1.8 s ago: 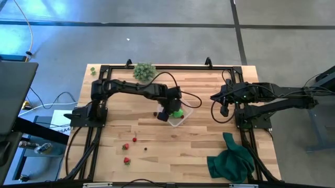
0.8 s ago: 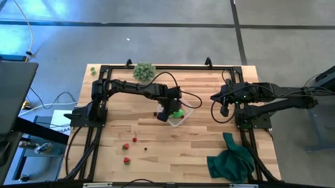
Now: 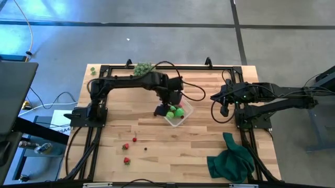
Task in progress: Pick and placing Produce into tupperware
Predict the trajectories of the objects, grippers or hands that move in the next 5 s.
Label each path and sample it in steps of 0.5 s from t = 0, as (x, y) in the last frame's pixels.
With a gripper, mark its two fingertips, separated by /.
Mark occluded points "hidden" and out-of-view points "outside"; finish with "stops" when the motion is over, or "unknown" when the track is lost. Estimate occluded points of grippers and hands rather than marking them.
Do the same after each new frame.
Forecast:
robot's left gripper: (173, 103)/(170, 110) (154, 97)/(152, 103) (152, 101)/(152, 106) (152, 109)/(152, 114) (154, 111)/(154, 117) (154, 109)/(154, 118) (156, 111)/(156, 119) (157, 112)/(157, 121) (157, 113)/(157, 120) (156, 115)/(155, 119) (157, 117)/(156, 120)

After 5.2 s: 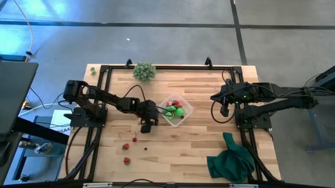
robot's left gripper: (158, 121)/(158, 125) (166, 125)/(164, 129) (178, 94)/(177, 99) (176, 105)/(175, 108) (175, 110)/(173, 114) (175, 109)/(173, 115) (172, 110)/(169, 116) (150, 108)/(148, 115) (138, 118)/(137, 125) (133, 132)/(131, 140) (134, 139)/(128, 143)

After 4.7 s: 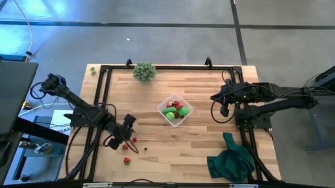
red cherry: (135, 139) (135, 139) hidden hidden hidden hidden hidden hidden hidden (172, 116) (178, 104)
robot's left gripper: (134, 133)/(130, 140) (135, 142)/(128, 145) (138, 137)/(132, 141) (139, 138)/(132, 141) (139, 139)/(132, 142) (137, 140)/(132, 142) (136, 141)/(133, 143) (141, 141)/(138, 143) (159, 139)/(156, 141) (178, 110)/(176, 114) (180, 103)/(178, 106)

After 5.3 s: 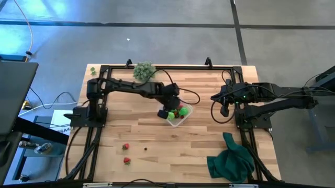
robot's left gripper: (176, 106)/(175, 109) (174, 106)/(173, 109) (175, 106)/(173, 109) (175, 107)/(173, 110) (175, 107)/(173, 111) (170, 110)/(168, 116) (147, 118)/(144, 125) (128, 126)/(128, 133) (122, 142)/(124, 148) (122, 141)/(125, 148) (123, 141)/(127, 150)

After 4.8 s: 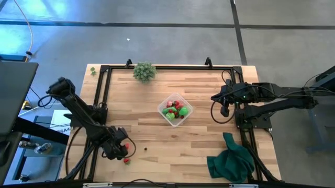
red strawberry: (126, 147) (126, 147) (126, 147) hidden hidden hidden hidden (147, 143) (169, 114) (176, 106) (176, 107)
robot's left gripper: (123, 141)/(127, 149) (125, 141)/(128, 150) (127, 140)/(128, 150) (128, 142)/(125, 152) (127, 143)/(124, 153) (127, 146)/(126, 152) (130, 147)/(128, 152) (142, 142)/(141, 147) (171, 112)/(171, 118) (178, 101)/(177, 106) (175, 104)/(174, 109)

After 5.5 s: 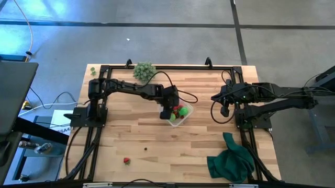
robot's left gripper: (174, 106)/(173, 111) (175, 107)/(174, 112) (175, 107)/(174, 112) (175, 107)/(174, 115) (163, 118)/(160, 125) (129, 125)/(125, 135) (120, 145)/(113, 155) (127, 158)/(118, 165) (131, 157)/(123, 163) stops

